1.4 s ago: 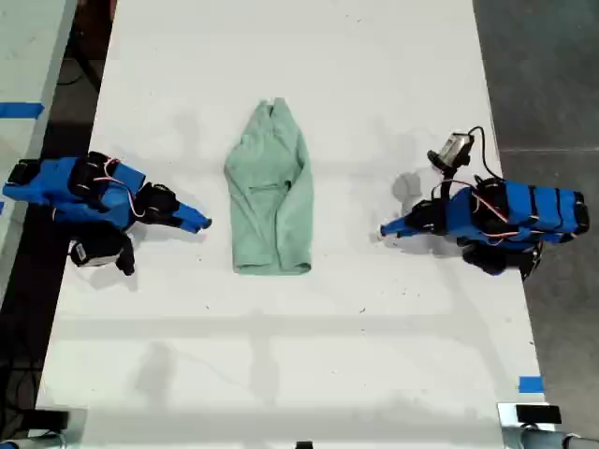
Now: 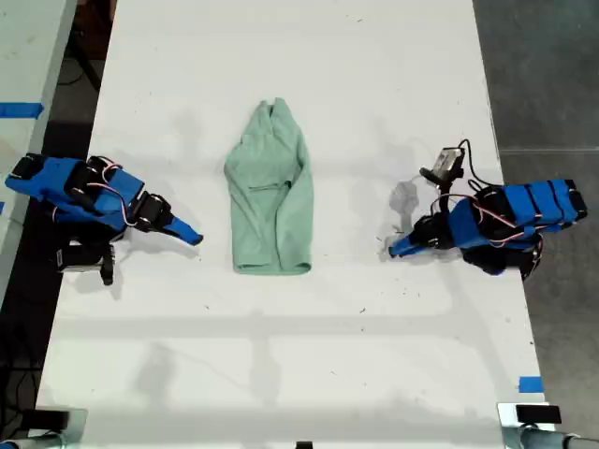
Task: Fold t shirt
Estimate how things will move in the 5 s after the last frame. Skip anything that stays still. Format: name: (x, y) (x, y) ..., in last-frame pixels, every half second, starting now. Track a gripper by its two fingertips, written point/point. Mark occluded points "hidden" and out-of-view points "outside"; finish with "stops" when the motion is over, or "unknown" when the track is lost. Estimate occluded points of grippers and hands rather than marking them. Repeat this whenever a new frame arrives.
green t-shirt: (271, 193) (271, 193) (271, 193) (271, 193) (272, 194) (277, 196) (281, 190) stops
robot's left gripper: (198, 242)/(198, 242) (233, 229)/(246, 230) (244, 254)/(262, 256) (231, 269)/(245, 271) (244, 274)/(244, 274) (250, 245)/(251, 245) (260, 145)/(270, 144) (230, 84)/(230, 84) (170, 196)/(169, 196) (198, 241)/(200, 242) (198, 241)/(200, 242)
robot's right gripper: (403, 255)/(397, 253) (368, 223)/(350, 224) (327, 238)/(308, 243) (316, 242)/(296, 247) (309, 258)/(306, 259) (289, 228)/(287, 228) (319, 162)/(307, 160) (369, 134)/(366, 134) (390, 232)/(390, 233) (408, 262)/(405, 263) (407, 261)/(405, 264)

